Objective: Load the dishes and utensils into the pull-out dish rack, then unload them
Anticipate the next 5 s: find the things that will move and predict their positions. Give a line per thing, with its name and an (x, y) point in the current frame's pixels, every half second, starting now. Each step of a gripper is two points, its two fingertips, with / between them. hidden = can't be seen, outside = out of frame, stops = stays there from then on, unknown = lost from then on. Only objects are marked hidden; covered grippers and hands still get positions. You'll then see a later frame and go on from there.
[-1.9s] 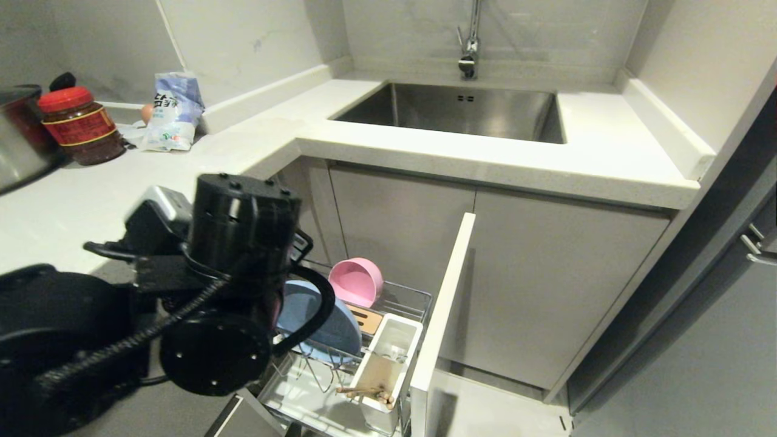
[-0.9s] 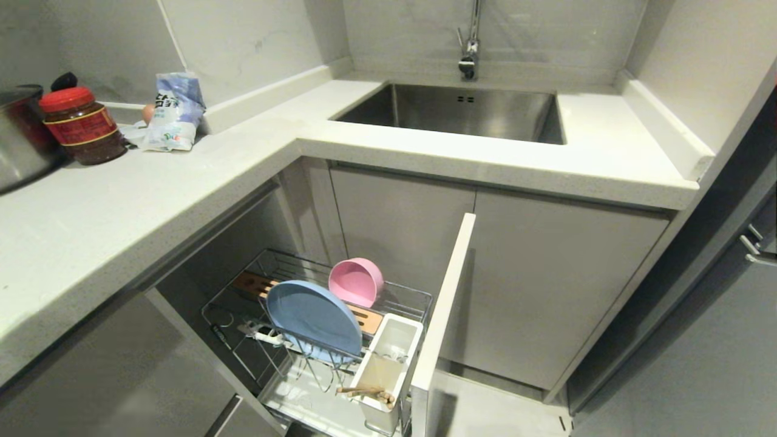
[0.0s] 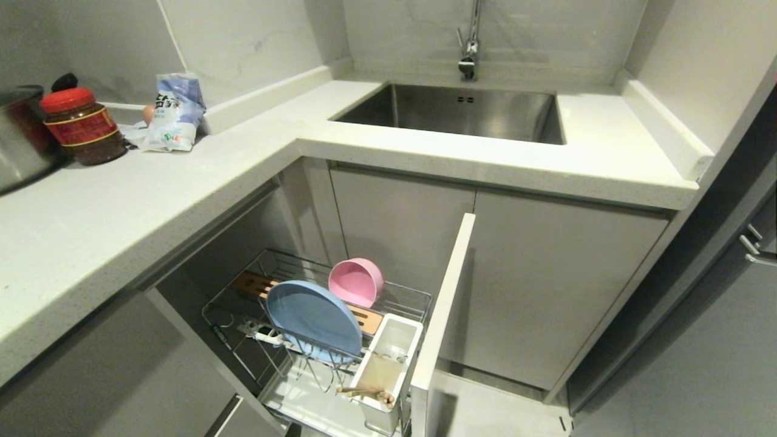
robot's left gripper: outside outside outside outside outside outside outside outside (187, 142)/(188, 142) (264, 246)/(289, 233) (288, 295)/(337, 271)

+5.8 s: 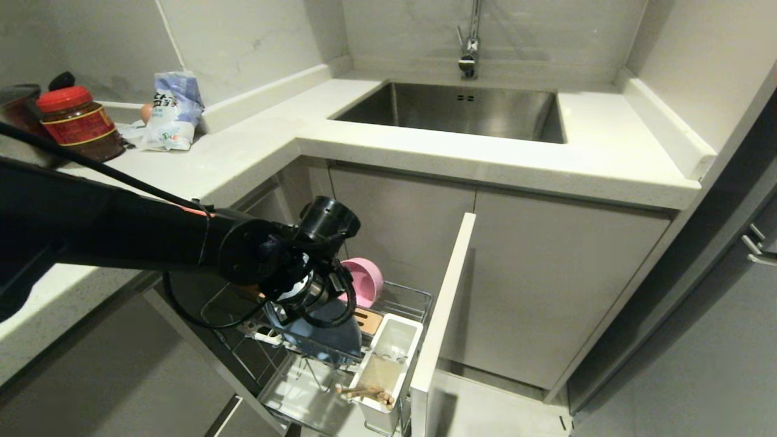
blue plate: (313, 322) (311, 322) (308, 319) (285, 258) (165, 140) hidden hidden hidden (10, 233) (14, 230) (22, 226)
robot's left gripper: (295, 313)/(345, 287) (320, 302)/(327, 298) (326, 302)/(333, 298) (323, 254)/(328, 251) (201, 109)/(206, 101) outside outside outside outside/(1, 249) (17, 247)/(32, 256) outside/(65, 248)

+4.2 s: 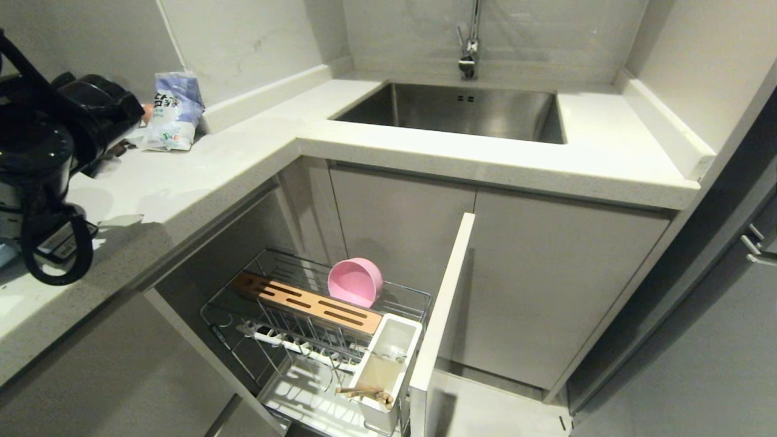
blue plate: (10, 233) (18, 229) (26, 224) stops
robot's left gripper: (9, 248)/(18, 253) (10, 236)/(51, 258) outside/(59, 240) outside (31, 25)/(31, 23) (254, 146)/(255, 145) (334, 218)/(334, 218) (356, 256)/(356, 255) (353, 277)/(376, 259) (353, 279)/(385, 255) (362, 275)/(381, 261)

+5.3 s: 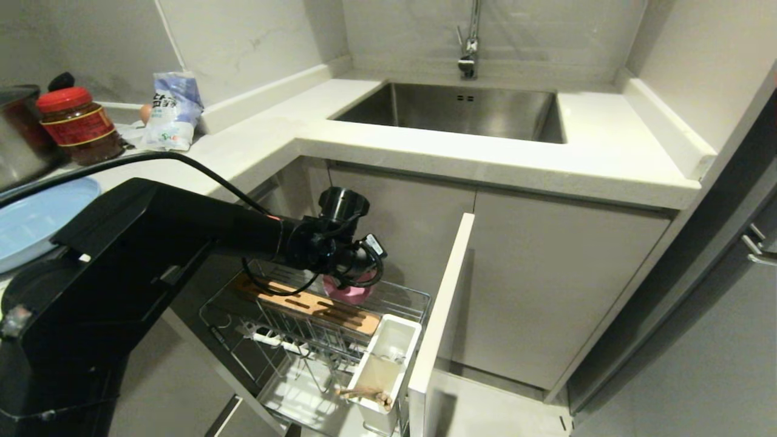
pink bowl: (348, 279) (346, 276) (232, 204) (109, 127) (2, 61) hidden hidden (1, 226) (14, 220) stops
robot's left gripper: (372, 269)/(373, 268) (373, 262)/(374, 261) (359, 205)/(360, 205) (252, 73)/(253, 72) outside outside outside (33, 219)/(36, 218) (13, 224)/(51, 220) outside/(43, 178) outside

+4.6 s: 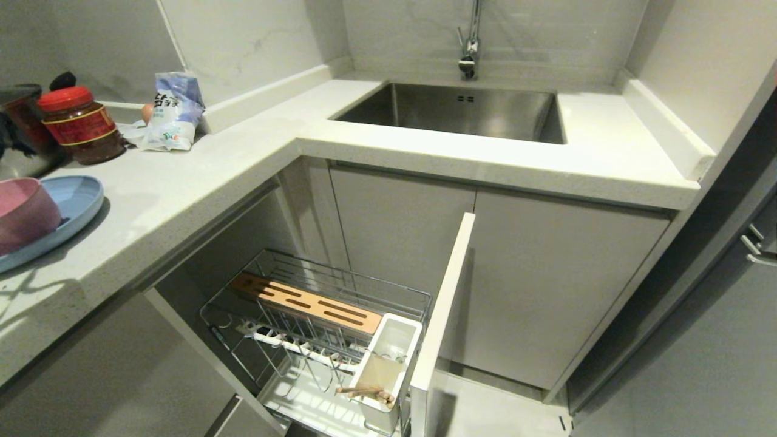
robot's left gripper: outside/(34, 156) outside (92, 39)/(93, 38) (251, 186)/(252, 185) (334, 275)/(336, 275) (359, 312)/(380, 302) (347, 336)/(390, 313) (356, 360)/(405, 330) (360, 359)/(409, 326) (365, 365)/(414, 330) (376, 360)/(404, 340)

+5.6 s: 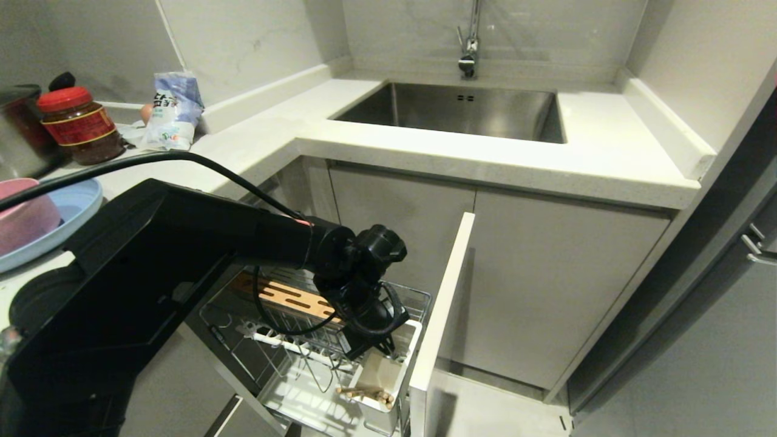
robot's left gripper: (389, 352)/(390, 351) (381, 345)/(390, 339) (375, 364)/(410, 338) (376, 375)/(421, 342) (377, 380)/(426, 344) (381, 377)/(420, 349) (401, 365)/(402, 363) (399, 360)/(400, 359) (391, 348)/(393, 347) (382, 352)/(384, 351) (376, 346)/(378, 345)

